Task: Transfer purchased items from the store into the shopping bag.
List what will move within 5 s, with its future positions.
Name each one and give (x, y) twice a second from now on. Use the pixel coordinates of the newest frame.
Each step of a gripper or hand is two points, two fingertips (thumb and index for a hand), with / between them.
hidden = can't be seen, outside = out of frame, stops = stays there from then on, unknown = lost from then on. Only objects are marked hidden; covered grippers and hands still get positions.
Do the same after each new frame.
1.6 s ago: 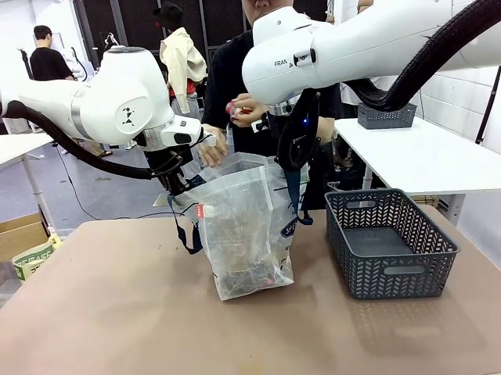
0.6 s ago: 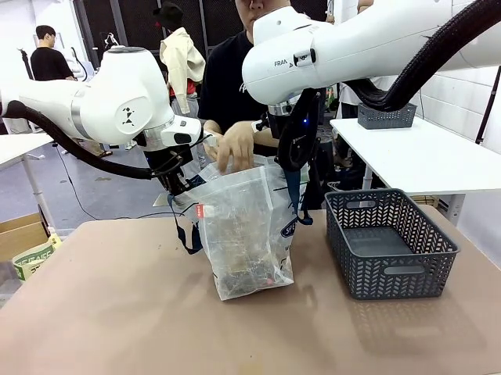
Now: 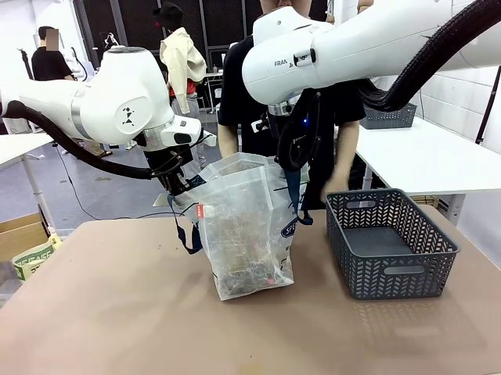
dark gray plastic basket: (388, 243) (388, 243) (387, 242) (383, 234) (379, 227) (383, 192) (395, 147) (406, 136) (425, 136) (438, 139) (444, 143)
hand on the left: outside outside outside outside outside outside (369, 116)/(373, 125) (374, 121)/(382, 127) (387, 130)/(394, 139) (397, 132)/(402, 143) (406, 128)/(410, 137)
hand on the right: (323, 201)/(331, 211) (342, 201)/(349, 211) (356, 200)/(362, 209) (346, 190)/(357, 199) (336, 181)/(351, 189) (345, 156)/(360, 167) (365, 123)/(378, 139) (383, 122)/(396, 133) (407, 125)/(421, 133) (422, 127)/(436, 135) (429, 131)/(443, 138)
robot's left gripper: (183, 207)/(183, 207) (183, 207)/(183, 207) (183, 207)/(183, 207) (183, 207)/(183, 207) (183, 207)/(183, 207) (183, 207)/(183, 207) (186, 204)/(186, 204) (197, 190)/(197, 190) (208, 183)/(208, 183) (207, 183)/(207, 183) (219, 179)/(218, 179)
robot's right gripper: (305, 181)/(305, 182) (305, 181)/(305, 182) (305, 181)/(305, 182) (305, 181)/(305, 182) (305, 181)/(305, 182) (305, 181)/(305, 182) (302, 180)/(302, 180) (285, 175)/(285, 175) (272, 174)/(271, 174) (272, 177)/(272, 177) (270, 179)/(269, 179)

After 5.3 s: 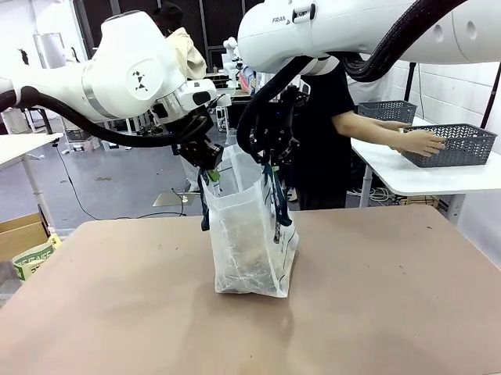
translucent white shopping bag: (249, 220) (248, 221) (247, 222) (246, 225) (246, 230) stops
dark gray plastic basket: (387, 115) (387, 115) (387, 115) (387, 115) (387, 115) (390, 116) (403, 123) (413, 127) (417, 129) stops
hand on the right: (433, 133)/(447, 140) (344, 182)/(355, 190) (297, 211)/(306, 219) (308, 209)/(316, 218) (320, 208)/(329, 216) (321, 208)/(329, 216) (320, 208)/(328, 216) (317, 208)/(325, 217) (312, 209)/(320, 217) (307, 209)/(316, 217) (305, 209)/(313, 218)
second person's hand: outside outside outside outside outside (376, 107)/(379, 116) (391, 113)/(393, 122) (401, 117)/(403, 126) (404, 119)/(405, 128) (406, 120)/(407, 130) outside
robot's left gripper: (217, 180)/(217, 180) (224, 176)/(224, 176) (227, 179)/(227, 179) (230, 181)/(230, 181) (238, 181)/(237, 181) (251, 173)/(237, 175) (255, 178)/(229, 183) (253, 173)/(224, 180) stops
robot's right gripper: (269, 180)/(269, 180) (265, 180)/(264, 180) (256, 177)/(256, 177) (256, 178)/(256, 178) (250, 178)/(250, 178) stops

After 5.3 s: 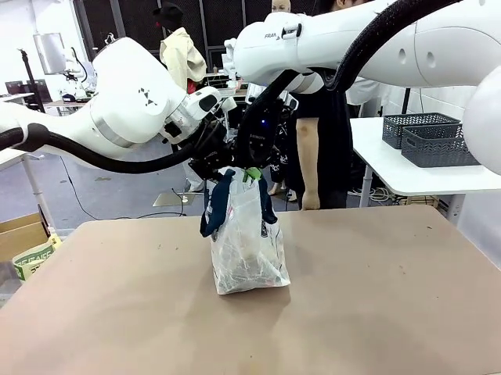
hand on the right: (303, 209)/(311, 218) (308, 209)/(316, 218) (319, 210)/(327, 219) (328, 212)/(336, 220) (336, 213)/(344, 222) (341, 214)/(349, 223) (343, 215)/(351, 224) (345, 216)/(354, 224) stops
robot's left gripper: (258, 178)/(230, 186) (255, 184)/(226, 189) (255, 183)/(226, 188) (255, 170)/(226, 177) (258, 173)/(230, 181) (260, 181)/(232, 188) (256, 191)/(233, 194) (251, 192)/(241, 194) (244, 195)/(243, 195) stops

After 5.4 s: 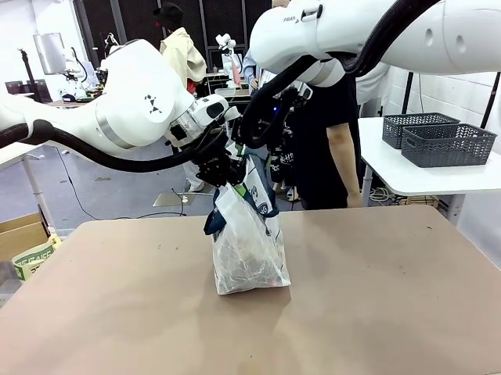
translucent white shopping bag: (248, 227) (248, 227) (248, 227) (248, 227) (248, 227) (244, 227) (236, 230) (201, 220) (133, 215) (81, 218) (51, 231)
robot's left gripper: (243, 195)/(242, 195) (243, 195)/(242, 195) (244, 195)/(242, 195) (244, 195)/(242, 195) (244, 195)/(242, 195) (236, 197)/(235, 197) (227, 196)/(226, 196) (202, 180)/(201, 180) (130, 168)/(129, 168) (63, 178)/(61, 178) (40, 196)/(39, 196)
robot's right gripper: (264, 167)/(239, 159) (293, 158)/(259, 147) (337, 154)/(306, 159) (349, 146)/(332, 155) stops

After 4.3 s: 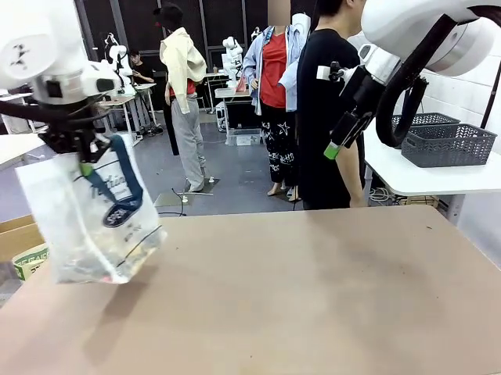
translucent white shopping bag: (92, 213) (63, 226) (62, 233) stops
robot's left gripper: (87, 174)/(86, 173) (40, 189)/(38, 189) (52, 199)/(51, 199) (48, 203)/(46, 203) (46, 206)/(45, 206) (49, 207)/(47, 207) (49, 207)/(47, 207) (55, 204)/(37, 202) (64, 192)/(25, 189) (69, 183)/(23, 178) (69, 177)/(23, 173)

